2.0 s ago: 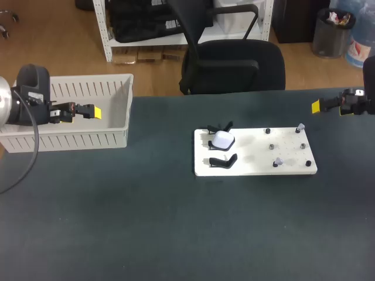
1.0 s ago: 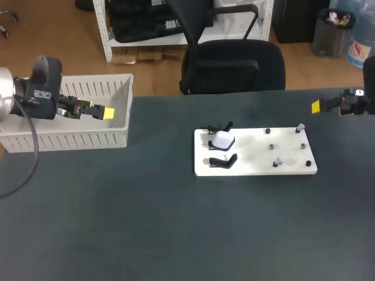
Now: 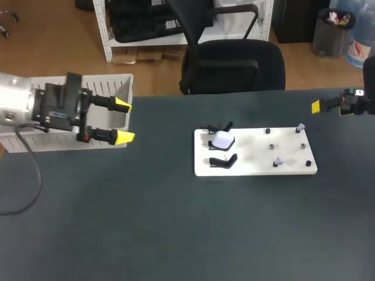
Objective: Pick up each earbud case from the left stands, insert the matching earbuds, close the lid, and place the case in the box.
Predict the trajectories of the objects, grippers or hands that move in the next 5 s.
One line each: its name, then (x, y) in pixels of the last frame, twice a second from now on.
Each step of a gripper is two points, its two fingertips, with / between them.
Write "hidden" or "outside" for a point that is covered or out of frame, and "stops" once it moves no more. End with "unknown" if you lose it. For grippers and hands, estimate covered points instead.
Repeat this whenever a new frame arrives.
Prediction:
robot's left gripper: (128, 109)/(130, 134) (167, 118)/(169, 145) (185, 122)/(187, 147) (188, 122)/(190, 148) (203, 126)/(207, 149) (216, 128)/(220, 150) (219, 132)/(222, 149) (222, 137)/(223, 147) (223, 138)/(224, 148) stops

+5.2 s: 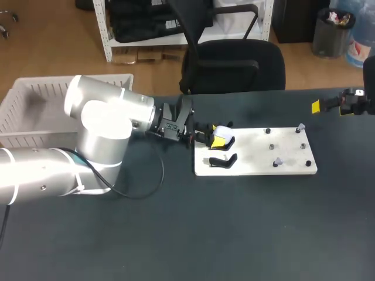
lavender earbud case: (223, 135) (228, 117) (244, 108) (257, 106) (258, 108) (254, 107) (244, 104) (247, 103) stops
robot's left gripper: (223, 136)/(224, 141) (229, 118)/(229, 124) (245, 108)/(246, 115) (257, 106)/(258, 113) (260, 110)/(261, 117) (255, 109)/(256, 115) (246, 105)/(247, 111) (249, 104)/(250, 111) stops
robot's right gripper: (315, 110)/(341, 112) (313, 112)/(339, 114) (288, 117)/(313, 117) (273, 118)/(298, 118) (268, 115)/(293, 114) (275, 108)/(301, 106) (295, 111)/(324, 107) (306, 122)/(338, 114) (306, 121)/(339, 111) (309, 131)/(342, 120) (305, 134)/(333, 122)

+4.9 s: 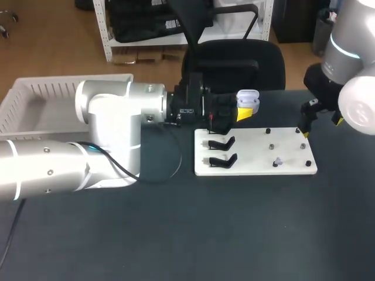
lavender earbud: hidden hidden (301, 127) (301, 127) (301, 127) (301, 127) (301, 127) (302, 127) (305, 120) (306, 112) (306, 111)
robot's right gripper: (306, 135)/(335, 123) (299, 133)/(325, 121) (297, 133)/(314, 125) (297, 132)/(309, 126) (298, 133)/(308, 128) (298, 134)/(308, 129) (299, 132)/(309, 128) (301, 132)/(307, 129) (304, 123)/(309, 121) (304, 113)/(310, 112) (308, 124)/(315, 123)

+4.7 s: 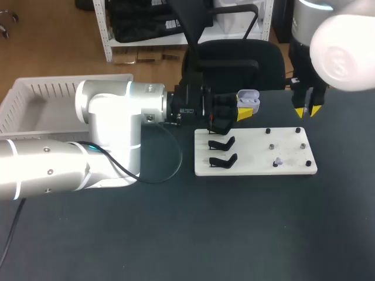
lavender earbud: (306, 110) (306, 112) (304, 114) (296, 114) (286, 109) (273, 102) (261, 94) (255, 94) (252, 97) stops
robot's right gripper: (304, 115)/(311, 114) (308, 125)/(316, 125) (298, 119)/(306, 121) (298, 119)/(304, 123) (283, 109)/(289, 113) (277, 101)/(283, 105) (261, 95)/(266, 99) (253, 94)/(258, 97) (252, 98)/(257, 101) stops

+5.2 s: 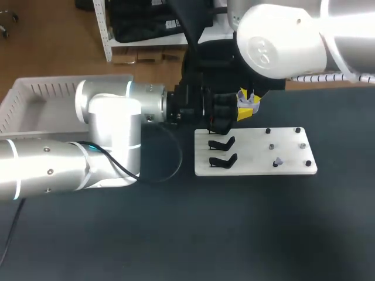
robot's right gripper: (252, 100)/(257, 102) (252, 101)/(258, 103) (251, 102)/(258, 105) (242, 92)/(258, 99) (241, 104)/(280, 118) (260, 129)/(299, 142) (263, 130)/(302, 145) (273, 153)/(311, 162) (273, 157)/(307, 169) (267, 159)/(300, 173) (268, 160)/(291, 170)

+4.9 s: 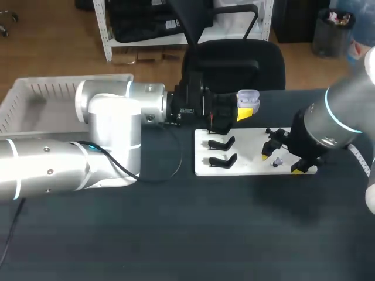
lavender earbud: (278, 162) (278, 162) (278, 162) (278, 162) (278, 162) (275, 156) (268, 145) (264, 132) (260, 117) (258, 103) (254, 97)
robot's right gripper: (266, 159)/(293, 171) (273, 162)/(287, 168) (275, 162)/(286, 167) (275, 163)/(284, 167) (277, 164)/(282, 166) (279, 161)/(285, 163) (268, 150)/(275, 150) (251, 126)/(258, 125) (249, 123)/(256, 122) (256, 104)/(263, 101) (251, 95)/(257, 92)

